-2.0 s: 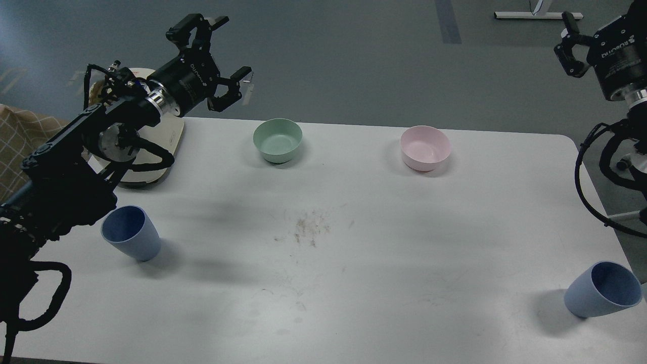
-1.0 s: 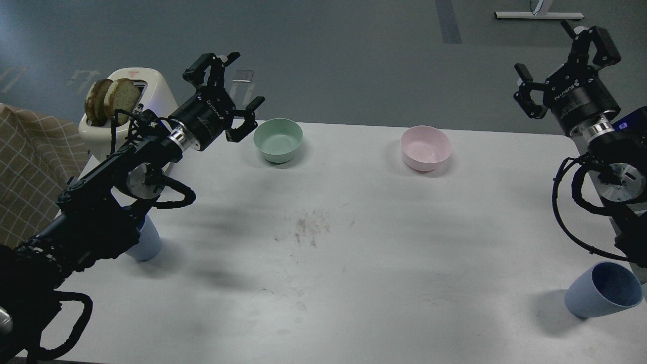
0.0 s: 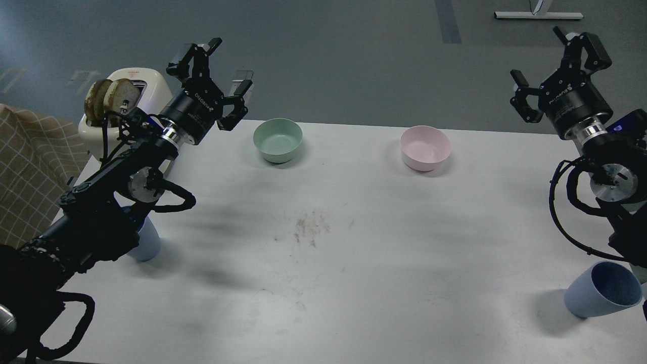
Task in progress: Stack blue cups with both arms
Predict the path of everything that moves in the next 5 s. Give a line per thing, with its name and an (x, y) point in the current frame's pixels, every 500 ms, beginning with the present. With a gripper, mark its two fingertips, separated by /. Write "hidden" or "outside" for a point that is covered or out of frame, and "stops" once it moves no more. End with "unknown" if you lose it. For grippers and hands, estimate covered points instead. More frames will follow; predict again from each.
blue cup: (131, 234) (131, 234) (131, 234) (131, 234) (131, 234) (131, 234) (131, 234) (132, 230) (145, 214) (222, 213) (298, 211)
robot's left gripper: (221, 40)/(250, 78) (230, 43)/(257, 81) (221, 35)/(249, 74) (197, 26)/(195, 61) (120, 139)/(91, 141) (127, 201)/(94, 198) (130, 215)/(107, 212) (117, 221)/(117, 221) (127, 191)/(127, 191) (227, 170)/(227, 170) (327, 186)/(327, 186)
robot's right gripper: (562, 26)/(519, 65) (552, 29)/(511, 68) (550, 26)/(508, 66) (553, 21)/(511, 61) (548, 26)/(507, 66) (545, 27)/(504, 67) (544, 31)/(503, 70) (545, 33)/(504, 72) (546, 24)/(504, 64) outside outside

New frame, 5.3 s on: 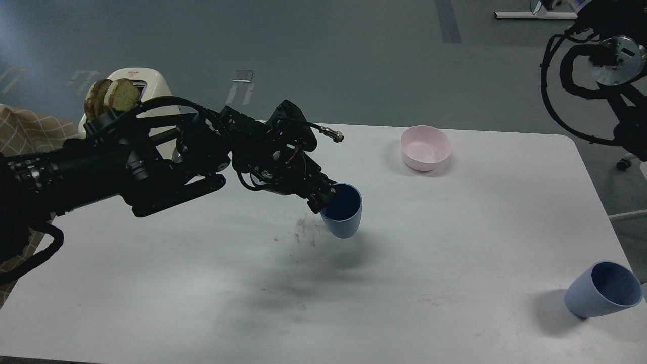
blue cup: (342, 210) (349, 222) (351, 228) stops
robot's left gripper: (339, 193)/(339, 193) (351, 207)/(351, 207) (352, 220)/(345, 205) (355, 218)/(338, 184) (335, 79)/(305, 78) outside/(252, 24) (287, 19)/(281, 58) (307, 50)/(301, 87) (306, 57)/(300, 93) (304, 66)/(298, 102) (302, 71)/(297, 106)
robot's right gripper: outside outside outside outside outside (551, 89)/(570, 114) (614, 202)/outside (645, 247)/outside (634, 272)/outside (596, 281)/(635, 282) (599, 294)/(599, 294)

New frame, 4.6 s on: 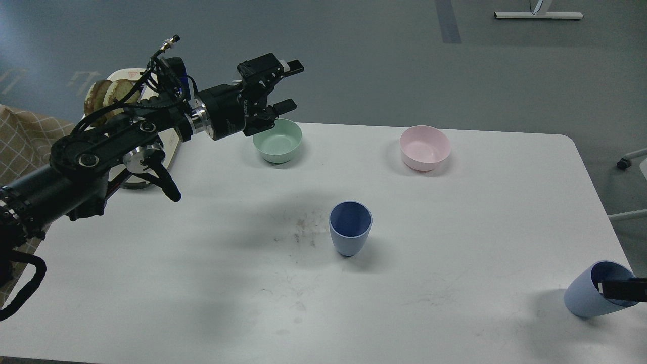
blue cup: (602, 290) (600, 282) (553, 219) (458, 165) (376, 172) (360, 189) (367, 199) (358, 205) (354, 214) (360, 216) (354, 214)
robot's left gripper: (303, 67)/(297, 102) (302, 71)/(296, 106) (302, 72)/(296, 107) (299, 75)/(292, 108) (298, 75)/(290, 108) (297, 70)/(290, 104) (297, 68)/(291, 103) (296, 69)/(290, 104) (294, 69)/(288, 104) (273, 64)/(273, 101) (250, 58)/(261, 97)
robot's right gripper: (592, 285)/(631, 286) (599, 294)/(599, 294) (581, 239)/(581, 239) (467, 139)/(467, 139) (361, 161)/(361, 161) (373, 177)/(373, 177) (378, 191)/(378, 191) (372, 203)/(387, 187) (347, 128)/(383, 111) outside/(452, 2) outside/(476, 27)

